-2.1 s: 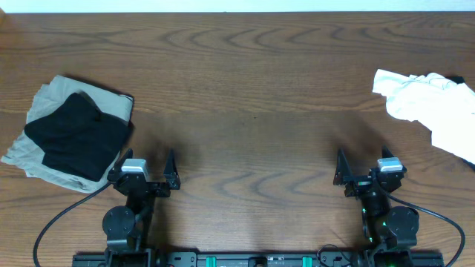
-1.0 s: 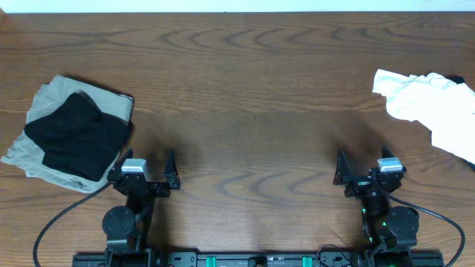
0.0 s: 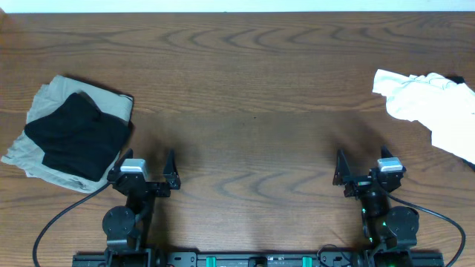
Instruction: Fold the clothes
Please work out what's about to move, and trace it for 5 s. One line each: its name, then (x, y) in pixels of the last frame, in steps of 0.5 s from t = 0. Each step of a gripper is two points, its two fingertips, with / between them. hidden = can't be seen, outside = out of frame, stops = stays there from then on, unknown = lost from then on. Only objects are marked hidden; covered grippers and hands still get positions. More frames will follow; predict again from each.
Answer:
white T-shirt with robot print: (438, 108) (438, 108) (438, 108) (438, 108) (438, 108) (437, 108) (436, 106) (435, 104) (432, 102) (415, 92) (366, 92)
robot's right gripper: (341, 151)/(380, 147) (347, 152)/(388, 149) (344, 139)/(385, 139) (425, 103)/(460, 124) (463, 110)/outside (461, 116)/outside (473, 130)/(473, 130) outside outside (397, 61)/(397, 61) (265, 88)/(265, 88)

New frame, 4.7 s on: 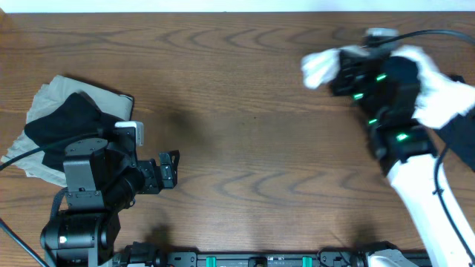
white T-shirt with robot print: (399, 82) (343, 98) (298, 111) (298, 111) (298, 111) (298, 111) (292, 113) (281, 120) (273, 125) stops
robot's left gripper: (136, 152)/(177, 153) (137, 154)/(177, 154) (141, 155)/(181, 156) (184, 154)/(219, 162) (219, 166)/(250, 178) (245, 167)/(250, 169) (232, 142)/(233, 142) (201, 128)/(202, 129) (199, 129)/(200, 130) (199, 130)/(200, 130) (196, 132)/(197, 132)
robot's right gripper: (337, 52)/(337, 52) (244, 105)/(244, 105) (250, 100)/(275, 87) (337, 108)/(366, 114) (346, 113)/(374, 122) (346, 115)/(374, 124) (343, 128)/(374, 137) (322, 141)/(353, 145) (307, 142)/(336, 144) (313, 138)/(313, 138) (319, 144)/(319, 144)

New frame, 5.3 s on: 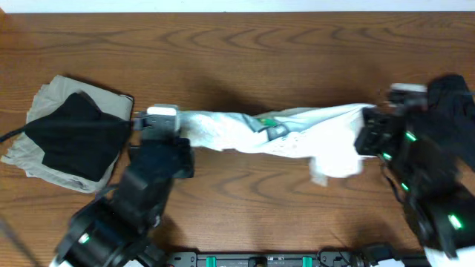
white T-shirt with robot print: (285, 135) (291, 152) (276, 156) (267, 151) (269, 152) (269, 152) (269, 152) (269, 152) (268, 148) (267, 139) (273, 143)
robot's left gripper: (176, 124)/(177, 124) (186, 122)/(187, 122) (194, 104)/(195, 104) (179, 100)/(180, 100) (182, 102)/(183, 102) (182, 102)/(183, 102) (182, 102)/(183, 102) (181, 104)/(182, 104) (178, 106)/(179, 106) (150, 112)/(151, 112) (121, 119)/(122, 119)
robot's right gripper: (363, 110)/(363, 110) (364, 108)/(383, 111) (325, 144)/(343, 141) (282, 202)/(295, 194) (273, 231)/(286, 222) (276, 233)/(290, 228) (278, 231)/(295, 226) (287, 227)/(288, 227) (301, 201)/(301, 201) (391, 119)/(391, 119) (459, 120)/(459, 120)

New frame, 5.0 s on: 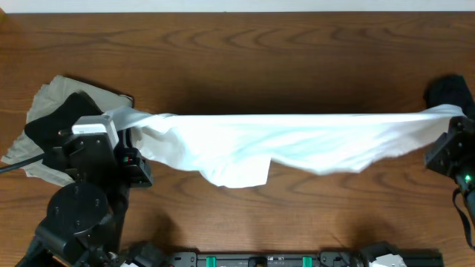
white T-shirt with robot print: (273, 142) (273, 153) (281, 146) (287, 77) (294, 49) (288, 86) (283, 105) stops
robot's left gripper: (121, 118)/(122, 118) (119, 133)/(120, 133) (173, 83)/(175, 83) (189, 19)/(190, 19) (171, 15)/(172, 15) (184, 120)/(185, 120) (192, 157)/(193, 157) (189, 135)/(190, 135) (194, 119)/(195, 119) (171, 112)/(205, 118) (156, 118)/(192, 122)
robot's right gripper: (458, 119)/(458, 119) outside (428, 69)/(428, 69) (410, 20)/(410, 20) (470, 33)/(470, 33) (419, 111)/(419, 111) (389, 163)/(389, 163) (391, 142)/(391, 142) (386, 146)/(386, 146) (388, 143)/(392, 145) (398, 136)/(403, 139)

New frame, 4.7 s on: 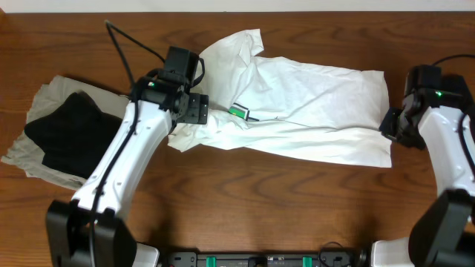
robot's left gripper: (162, 106)/(199, 110) (167, 127)/(195, 128) (181, 137)/(195, 138) (185, 139)/(202, 140) (185, 145)/(206, 146) (185, 139)/(212, 142) (187, 136)/(217, 139) (189, 133)/(219, 136) (198, 134)/(216, 136) (209, 128)/(210, 128) (219, 83)/(220, 83)
robot's right gripper: (393, 136)/(398, 138) (390, 146)/(394, 148) (378, 141)/(379, 142) (376, 129)/(378, 131) (376, 121)/(380, 123) (379, 139)/(379, 139) (369, 149)/(369, 149) (367, 154)/(367, 154) (369, 158)/(369, 158) stops

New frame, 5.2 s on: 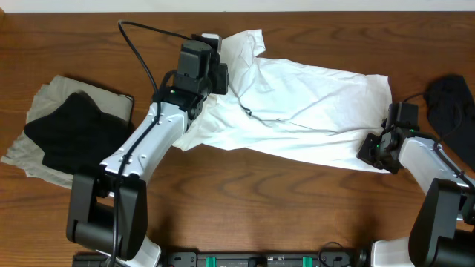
white T-shirt with robot print: (284, 108) (284, 108) (284, 108) (284, 108) (284, 108) (283, 108) (282, 108) (286, 110) (295, 115) (299, 116) (294, 120)
robot's left gripper: (220, 66)/(220, 66) (195, 115)/(221, 119) (185, 124)/(205, 127) (187, 129)/(201, 131) (182, 123)/(183, 123) (159, 116)/(165, 116) (161, 121)/(174, 121) (179, 107)/(193, 108) (196, 119)/(210, 120) (199, 132)/(212, 134) (198, 150)/(207, 151)
robot's right gripper: (369, 158)/(369, 158) (369, 159)/(369, 159) (369, 159)/(369, 159) (369, 159)/(369, 159) (369, 159)/(369, 159) (369, 159)/(369, 159) (369, 159)/(369, 159) (375, 161)/(375, 161) (390, 167)/(390, 167) stops

